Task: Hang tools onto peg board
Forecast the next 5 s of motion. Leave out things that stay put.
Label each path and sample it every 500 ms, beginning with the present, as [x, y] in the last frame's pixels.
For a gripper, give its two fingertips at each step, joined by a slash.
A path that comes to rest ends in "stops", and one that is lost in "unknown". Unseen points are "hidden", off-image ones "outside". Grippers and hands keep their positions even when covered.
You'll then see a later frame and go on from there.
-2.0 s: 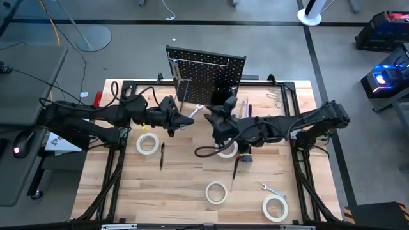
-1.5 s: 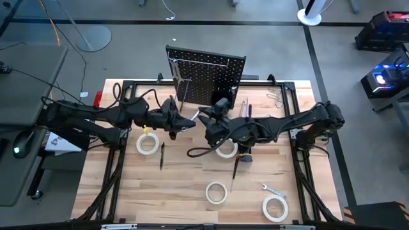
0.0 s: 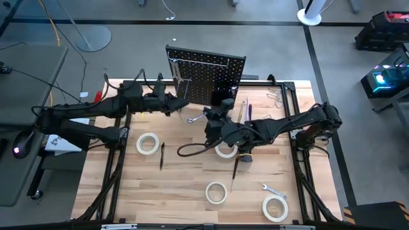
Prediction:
silver combination wrench: [199, 117] [193, 115] [192, 109] [189, 106] [187, 102] [180, 85] [180, 75] [182, 75] [183, 72] stops
robot's left gripper: [189, 102]/[189, 101] [182, 107]/[182, 111] [189, 105]/[187, 115] [194, 107]/[194, 112] [190, 105]/[190, 105] [183, 84]/[183, 84] [182, 77]/[182, 77] [183, 76]/[183, 76] [186, 72]/[186, 73] [179, 75]/[176, 79] [172, 94]/[168, 97]
robot's right gripper: [204, 110]/[204, 110] [193, 127]/[193, 127] [190, 123]/[190, 123] [188, 120]/[188, 120] [192, 117]/[193, 114] [198, 110]/[201, 105] [199, 109]/[202, 103] [199, 108]/[202, 103] [199, 109]/[202, 104] [201, 111]/[204, 105] [220, 115]/[223, 110]

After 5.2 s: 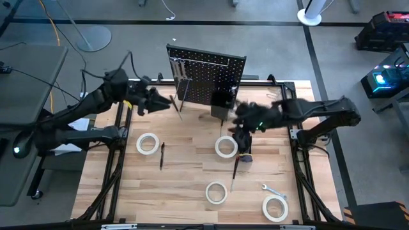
white tape roll: [275, 208] [275, 208] [275, 208] [275, 208] [275, 211] [275, 211] [275, 211] [280, 203] [239, 161] [216, 119] [209, 113]
robot's left gripper: [172, 103]/[170, 107] [179, 122]/[179, 127] [186, 146]/[186, 150] [188, 152]/[190, 156] [187, 155]/[188, 159] [187, 154]/[189, 158] [186, 156]/[188, 159] [189, 155]/[188, 157] [183, 126]/[177, 126] [181, 122]/[171, 122] [198, 115]/[189, 113]
robot's right gripper: [229, 130]/[232, 124] [242, 152]/[245, 146] [266, 200]/[269, 195] [265, 206]/[270, 205] [261, 206]/[267, 205] [266, 210]/[272, 209] [261, 212]/[267, 212] [263, 210]/[265, 209] [236, 177]/[237, 175] [216, 128]/[214, 127] [216, 132]/[213, 130]

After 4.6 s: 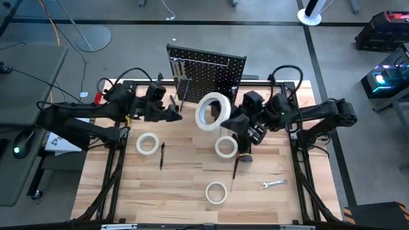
white tape roll: [213, 111] [209, 113] [204, 115] [195, 109] [185, 108] [179, 108] [180, 97] [181, 93] stops
robot's left gripper: [182, 118]/[172, 118] [199, 112]/[188, 110] [199, 115]/[188, 113] [191, 110]/[189, 110] [182, 119]/[180, 120] [173, 109]/[172, 110] [174, 98]/[173, 99] [176, 89]/[175, 91] [172, 84]/[170, 89] [171, 95]/[168, 100] [181, 132]/[176, 137]
robot's right gripper: [220, 124]/[218, 122] [215, 133]/[212, 131] [213, 126]/[210, 124] [218, 125]/[208, 119] [232, 126]/[223, 118] [239, 100]/[235, 92] [230, 104]/[227, 98] [230, 104]/[228, 97] [231, 107]/[228, 100] [229, 137]/[231, 133] [234, 158]/[241, 153]

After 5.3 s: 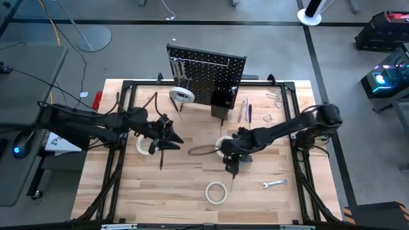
white tape roll: [226, 147] [225, 144] [223, 142] [223, 141] [217, 126] [215, 107] [211, 106] [202, 106] [194, 102] [188, 101] [183, 100]
robot's left gripper: [183, 143]/[180, 148] [187, 150]/[185, 155] [188, 150]/[186, 156] [188, 150]/[186, 156] [191, 136]/[188, 144] [181, 100]/[175, 108] [198, 98]/[188, 103] [196, 107]/[190, 110] [184, 94]/[182, 95] [174, 117]/[173, 118] [171, 101]/[170, 103]
robot's right gripper: [226, 164]/[228, 157] [227, 158]/[227, 152] [221, 153]/[222, 148] [224, 158]/[225, 152] [214, 142]/[214, 139] [229, 119]/[227, 116] [221, 126]/[218, 124] [216, 121]/[213, 119] [217, 117]/[208, 107] [230, 104]/[228, 94] [229, 99]/[229, 90]

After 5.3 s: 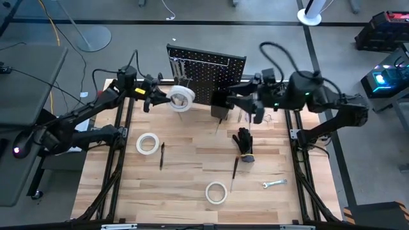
white tape roll: [182, 94] [182, 87] stops
white tape roll: [180, 99] [180, 93] stops
white tape roll: [148, 144] [148, 144] [148, 144] [148, 144] [148, 144] [148, 145] [149, 145] [152, 141] [166, 123] [173, 125] [182, 130]
robot's left gripper: [171, 98]/[171, 100] [173, 87]/[173, 91] [163, 83]/[166, 89] [155, 105]/[158, 111] [148, 134]/[153, 138] [150, 141]/[157, 143] [150, 147]/[157, 150] [156, 149]/[158, 151] [159, 121]/[157, 123] [168, 134]/[165, 136] [173, 138]/[169, 139]
robot's right gripper: [226, 99]/[227, 90] [225, 102]/[226, 94] [226, 105]/[226, 97] [226, 109]/[227, 100] [226, 110]/[227, 101] [227, 113]/[228, 103] [227, 113]/[229, 103] [228, 113]/[230, 103] [209, 121]/[209, 110] [201, 125]/[195, 115] [208, 127]/[199, 118]

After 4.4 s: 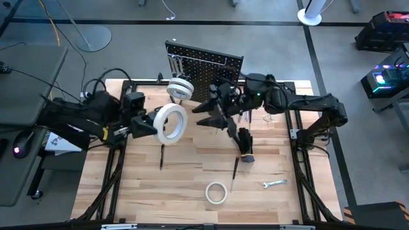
white tape roll: [171, 124] [182, 130] [181, 129] [182, 125] [187, 127] [193, 133] [180, 108] [180, 94] stops
robot's left gripper: [164, 130]/[160, 132] [174, 138]/[170, 139] [167, 140]/[163, 141] [175, 131]/[171, 133] [179, 124]/[173, 126] [162, 107]/[161, 111] [156, 112]/[154, 114] [155, 113]/[154, 114] [155, 114]/[154, 114] [156, 114]/[155, 115] [158, 119]/[158, 119]
robot's right gripper: [197, 123]/[193, 113] [207, 128]/[199, 119] [208, 114]/[200, 104] [200, 124]/[193, 115] [198, 120]/[196, 118] [202, 131]/[202, 129] [180, 103]/[181, 102] [186, 95]/[188, 94] [188, 95]/[192, 90] [199, 99]/[204, 89] [223, 160]/[227, 150]

